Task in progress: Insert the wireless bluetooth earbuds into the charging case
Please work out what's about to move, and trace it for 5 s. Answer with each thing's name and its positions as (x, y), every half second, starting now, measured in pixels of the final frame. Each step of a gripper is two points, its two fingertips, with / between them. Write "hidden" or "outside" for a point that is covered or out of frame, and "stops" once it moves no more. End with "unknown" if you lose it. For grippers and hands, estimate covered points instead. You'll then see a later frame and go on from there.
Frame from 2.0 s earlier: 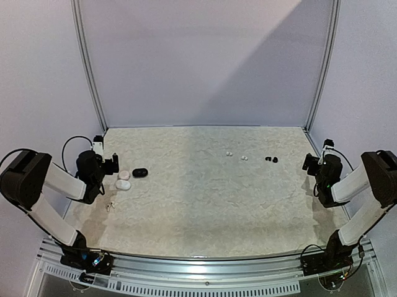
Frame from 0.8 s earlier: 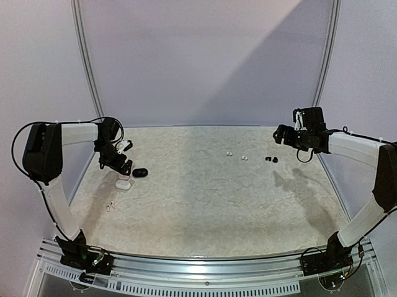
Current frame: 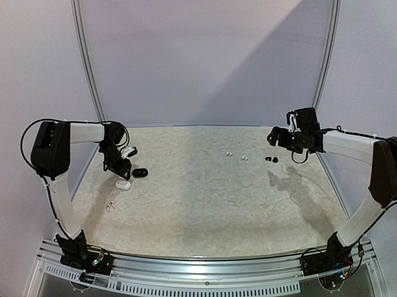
pink charging case: (124, 175) (138, 167) (159, 156) (165, 157) (166, 157) (168, 158) (175, 162) (179, 161) (180, 161) stops
pale pink earbud: (113, 205) (113, 205) (113, 205) (113, 205) (113, 205) (113, 205) (113, 205) (113, 205) (116, 203) (119, 201) (130, 200)
pale pink earbud: (108, 207) (108, 207) (108, 207) (108, 207) (108, 207) (108, 207) (108, 207) (108, 207) (112, 204) (117, 202) (128, 200)
robot's left gripper: (120, 175)/(128, 178) (124, 154)/(132, 160) (159, 150)/(162, 162) (162, 153)/(165, 166) (162, 153)/(165, 165) (152, 149)/(160, 171) (104, 194)/(108, 202) (103, 203)/(105, 210) (105, 204)/(107, 209) (115, 200)/(115, 204) (126, 197)/(126, 201)
robot's right gripper: (267, 138)/(286, 144) (256, 129)/(272, 134) (188, 137)/(195, 142) (169, 148)/(175, 154) (163, 159)/(165, 161) (166, 159)/(167, 161) (178, 162)/(180, 164) (180, 162)/(182, 164) (181, 163)/(183, 164) (182, 162)/(184, 164) (184, 160)/(186, 162)

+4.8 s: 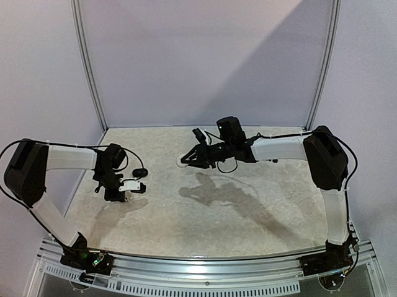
pink charging case: (182, 161) (184, 160) (199, 156) (213, 153) (220, 149) (211, 137) (187, 117) (173, 115) (166, 118) (164, 126) (161, 141)
pale pink earbud: (128, 200) (135, 199) (157, 202) (179, 205) (187, 206) (191, 207) stops
pale pink earbud: (126, 200) (133, 199) (155, 203) (178, 207) (184, 208) stops
robot's left gripper: (123, 199)/(123, 202) (128, 196)/(127, 199) (142, 199)/(140, 202) (173, 204)/(172, 207) (189, 201)/(181, 215) (172, 170)/(169, 189) (148, 138)/(150, 144) (158, 127)/(157, 131) (162, 121)/(162, 123) (160, 126)/(160, 127) (155, 143)/(155, 146)
robot's right gripper: (183, 161)/(185, 163) (184, 161)/(186, 163) (190, 160)/(192, 162) (211, 155)/(213, 157) (222, 146)/(224, 148) (221, 137)/(223, 139) (186, 119)/(188, 118) (172, 118)/(173, 117) (165, 122)/(166, 120) (162, 129)/(165, 125) (167, 134)/(171, 126)

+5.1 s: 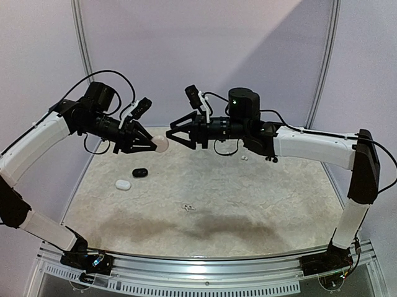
pink charging case: (160, 144) (160, 144) (160, 144) (162, 144) (162, 130) (159, 127) (150, 139) (148, 145) (146, 151) (145, 154) (146, 159)
robot's left gripper: (156, 144)/(155, 147) (156, 144)/(156, 147) (157, 145)/(156, 148) (154, 143)/(150, 154) (132, 131)/(137, 141) (117, 149)/(123, 162) (139, 147)/(144, 165) (142, 153)/(143, 163) (142, 155)/(143, 161) (142, 156)/(143, 161) (142, 162)/(144, 168)
robot's right gripper: (167, 136)/(171, 127) (163, 142)/(165, 135) (160, 149)/(161, 146) (162, 149)/(163, 146) (162, 132)/(163, 128) (161, 129)/(163, 125) (151, 143)/(152, 139) (146, 155)/(146, 149) (146, 159)/(146, 154) (146, 163)/(147, 149) (147, 166)/(148, 154)

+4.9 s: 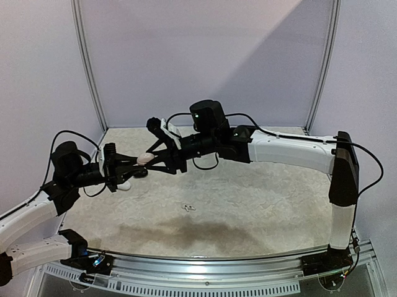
pink charging case: (146, 159) (146, 163) (148, 169) (148, 171) (145, 168) stops
pale pink earbud: (191, 208) (191, 208) (191, 208) (191, 208) (191, 208) (191, 208) (191, 208) (191, 208) (190, 210) (188, 212) (186, 215)
robot's left gripper: (142, 161)/(143, 167) (143, 165)/(144, 171) (144, 171)/(145, 176) (144, 173)/(145, 178) (141, 173)/(143, 177) stops
robot's right gripper: (147, 166)/(148, 153) (148, 169)/(150, 158) (149, 163)/(152, 152) (148, 159)/(152, 147) (164, 131)/(173, 127) (189, 174)/(193, 172) (190, 200)/(194, 197) (191, 203)/(193, 201) (189, 208)/(191, 206) (187, 212)/(190, 208) (185, 215)/(188, 211)

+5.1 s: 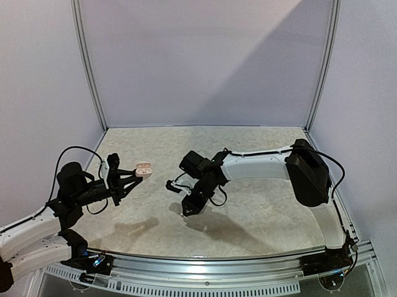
pink charging case: (144, 170) (144, 171) (144, 171) (143, 171) (143, 171) (142, 168) (138, 156) (133, 142) (131, 137) stops
pale pink earbud: (185, 215) (184, 215) (184, 215) (184, 216) (184, 216) (184, 213) (171, 174) (144, 138) (134, 127) (132, 128) (130, 130)
robot's left gripper: (140, 174)/(142, 178) (140, 175)/(142, 179) (140, 175)/(142, 179) (139, 175)/(141, 179) (139, 175)/(141, 179) (139, 173)/(141, 178) (134, 160)/(137, 165) (129, 143)/(132, 148) (129, 142)/(131, 146) (130, 142)/(132, 147) (128, 139)/(130, 143)
robot's right gripper: (185, 216)/(188, 211) (182, 217)/(185, 212) (178, 218)/(181, 212) (179, 218)/(181, 214) (180, 217)/(181, 215) (181, 215)/(182, 213) (167, 151)/(169, 149) (140, 120)/(142, 117) (134, 122)/(135, 119) (130, 128)/(132, 125) (130, 127)/(131, 124)

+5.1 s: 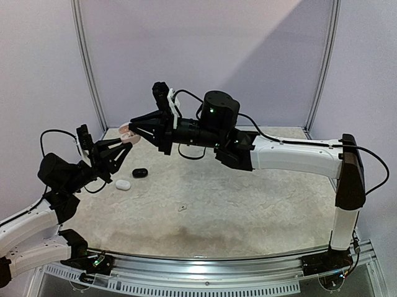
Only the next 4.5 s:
pink charging case: (130, 134) (129, 132) (129, 132) (129, 132) (130, 133) (129, 133) (128, 138) (129, 143) stops
pale pink earbud: (130, 130) (129, 130) (129, 131) (131, 133) (132, 134) (133, 133) (132, 136) (133, 141) stops
robot's left gripper: (128, 139)/(130, 143) (128, 138)/(130, 142) (128, 138)/(130, 142) (128, 138)/(130, 142) (129, 139)/(131, 143) (128, 139)/(130, 142) (126, 144)/(128, 147) (126, 148)/(129, 151) stops
robot's right gripper: (130, 127)/(131, 124) (128, 126)/(130, 123) (130, 127)/(132, 123) (130, 130)/(133, 123) (129, 137)/(136, 124) (144, 118)/(153, 105) (173, 145)/(182, 143) (173, 191)/(183, 186) (176, 204)/(184, 197) (184, 208)/(192, 199)

